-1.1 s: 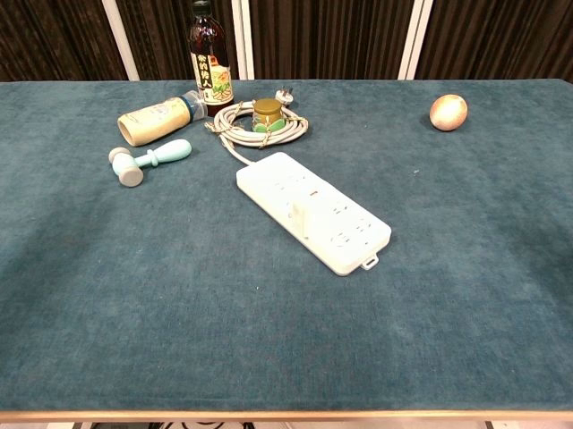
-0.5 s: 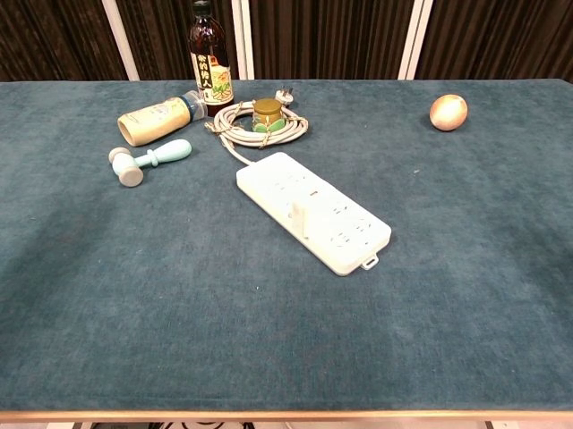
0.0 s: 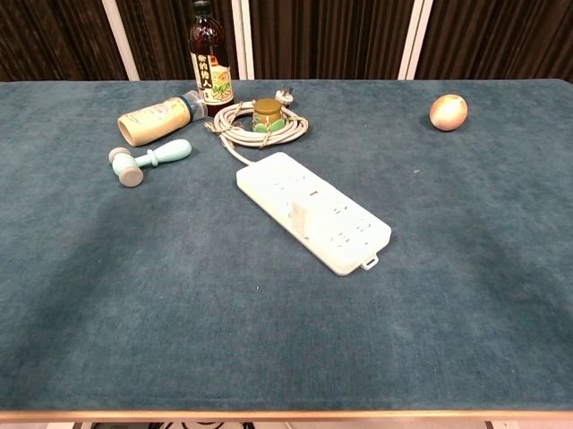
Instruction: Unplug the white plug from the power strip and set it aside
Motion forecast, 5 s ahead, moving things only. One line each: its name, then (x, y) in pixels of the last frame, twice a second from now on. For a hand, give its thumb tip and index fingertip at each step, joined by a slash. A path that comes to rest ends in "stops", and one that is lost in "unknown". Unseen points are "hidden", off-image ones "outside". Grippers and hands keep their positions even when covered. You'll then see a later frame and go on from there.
left robot hand: outside (66, 176)/(127, 40) (173, 187)/(236, 69) (231, 198)/(294, 94) (247, 208)/(309, 108) (266, 220)/(326, 130) (292, 234)/(344, 161) (311, 248)/(352, 190) (308, 248)/(345, 197) (303, 245)/(337, 198) (307, 241)/(338, 198)
right robot hand: outside (501, 256)/(418, 201) (414, 281)/(345, 236) (390, 271)/(332, 235) (394, 275)/(340, 245) (396, 278)/(342, 248) (396, 280)/(342, 248) (395, 281)/(342, 248) (396, 281)/(342, 248) (398, 281)/(344, 249) (402, 282)/(347, 250)

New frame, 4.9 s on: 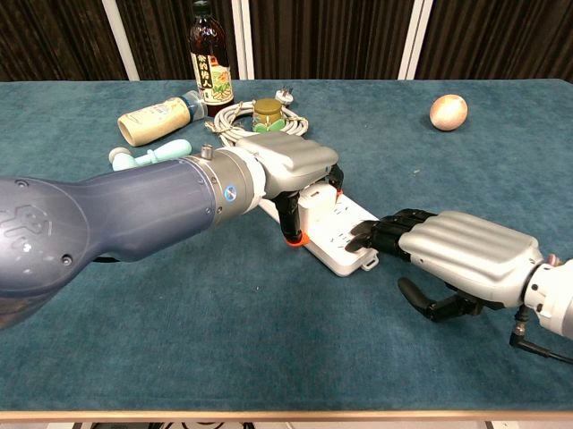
white plug: (317, 208) (318, 208) (322, 205) (329, 202) (330, 202) (333, 202) (348, 173) (325, 121) (219, 144) (157, 185) (139, 193)
left robot hand: (307, 241)/(338, 198) (308, 242)/(338, 198) (312, 239)/(342, 195) (317, 234)/(347, 190) (319, 233)/(348, 190) (321, 234)/(351, 188) (344, 208)/(371, 158) (326, 158)/(349, 108) (221, 176)/(242, 132) (158, 203)/(189, 144) (119, 174)/(150, 89)
right robot hand: (401, 282)/(346, 249) (404, 282)/(349, 250) (403, 282)/(349, 248) (403, 283)/(349, 248) (402, 285)/(348, 249) (398, 289)/(345, 252) (397, 290)/(343, 255) (394, 289)/(341, 256) (392, 229)/(338, 189) (430, 186)/(377, 121) (517, 154)/(469, 76)

